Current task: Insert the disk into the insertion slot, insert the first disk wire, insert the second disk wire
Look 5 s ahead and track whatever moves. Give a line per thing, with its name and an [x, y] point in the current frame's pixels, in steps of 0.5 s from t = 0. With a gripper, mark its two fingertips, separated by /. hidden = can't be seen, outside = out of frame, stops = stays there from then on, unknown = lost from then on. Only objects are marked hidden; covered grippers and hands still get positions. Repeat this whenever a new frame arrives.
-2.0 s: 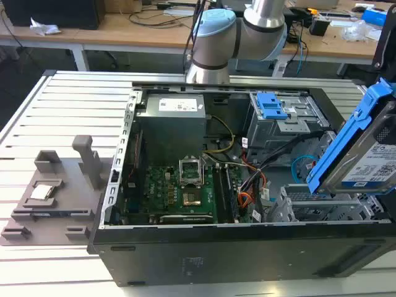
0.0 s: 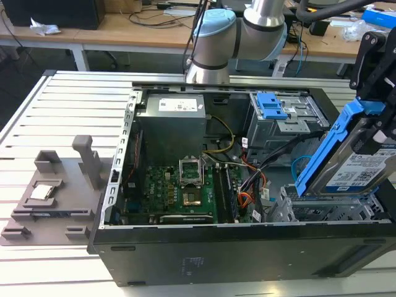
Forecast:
hard disk in blue caddy: [361, 152] [355, 154] [351, 156] [348, 158] [343, 163] [338, 168] [335, 171] [333, 174] [329, 179] [317, 197] [311, 207]
gripper: [351, 131]/[362, 147] [345, 133]/[355, 149] [340, 135]/[350, 151] [338, 139]/[347, 154] [334, 144]/[344, 159] [332, 148]/[341, 163] [329, 152]/[338, 167] [328, 155]/[336, 170] [325, 158]/[334, 174] stops

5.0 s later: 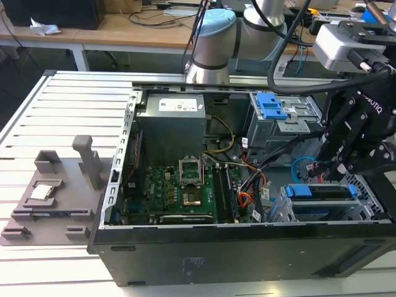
gripper: [324, 157]/[334, 176] [328, 166]/[329, 168] [329, 166]/[329, 167] [337, 166]/[337, 166] [347, 171]/[347, 171] [348, 173]/[348, 173] [348, 173]/[348, 173] [348, 173]/[348, 173] [345, 167]/[352, 179] [336, 151]/[343, 164] [334, 155]/[341, 168]

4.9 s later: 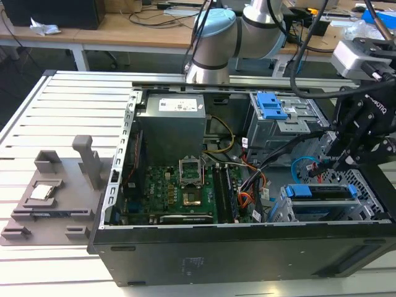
red and orange power cable with black plug: [317, 171] [317, 171] [317, 172] [317, 171] [322, 170] [324, 171] [326, 172] [328, 174] [328, 175] stops
gripper: [334, 155]/[341, 167] [335, 156]/[340, 166] [336, 160]/[338, 163] [338, 160]/[340, 163] [346, 159]/[348, 162] [348, 161]/[350, 164] [351, 166]/[353, 169] [354, 171]/[356, 175] [353, 173]/[355, 176] [350, 175]/[352, 178] [344, 178]/[346, 181]

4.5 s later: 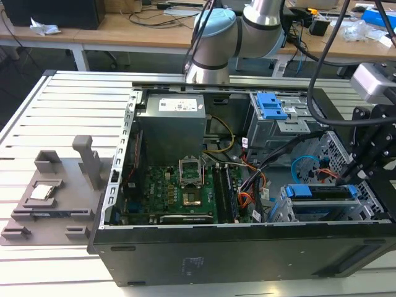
gripper: [350, 175]/[352, 178] [344, 178]/[346, 181] [343, 179]/[345, 183] [341, 181]/[343, 184] [341, 182]/[342, 185] [340, 180]/[343, 187] [345, 173]/[349, 181] [350, 165]/[355, 172] [353, 166]/[354, 167] [355, 164]/[355, 165] [356, 162]/[357, 163]

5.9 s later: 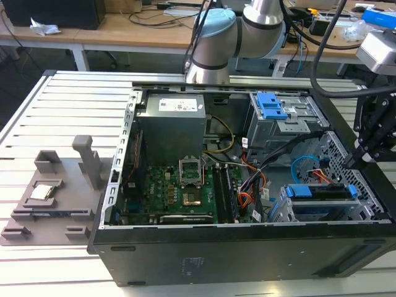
blue SATA data cable: [306, 166] [306, 166] [306, 166] [306, 166] [306, 166] [306, 166] [306, 165] [306, 168] [307, 171] [308, 174] [308, 174]
gripper: [357, 162]/[357, 163] [353, 157]/[360, 167] [336, 152]/[342, 163] [329, 152]/[336, 162] [326, 155]/[334, 165] [321, 157]/[329, 167] [324, 160]/[326, 163] [329, 172]/[332, 175] [328, 182]/[330, 185] [325, 179]/[327, 182] [325, 179]/[327, 182]

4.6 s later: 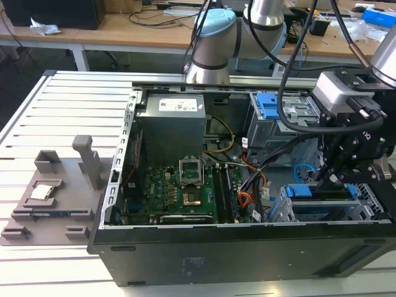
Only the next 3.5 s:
gripper: [325, 179]/[327, 182] [325, 179]/[327, 182] [326, 179]/[327, 183] [326, 180]/[328, 183] [325, 182]/[326, 185] [324, 183]/[326, 186] [327, 174]/[332, 181] [336, 164]/[336, 164]

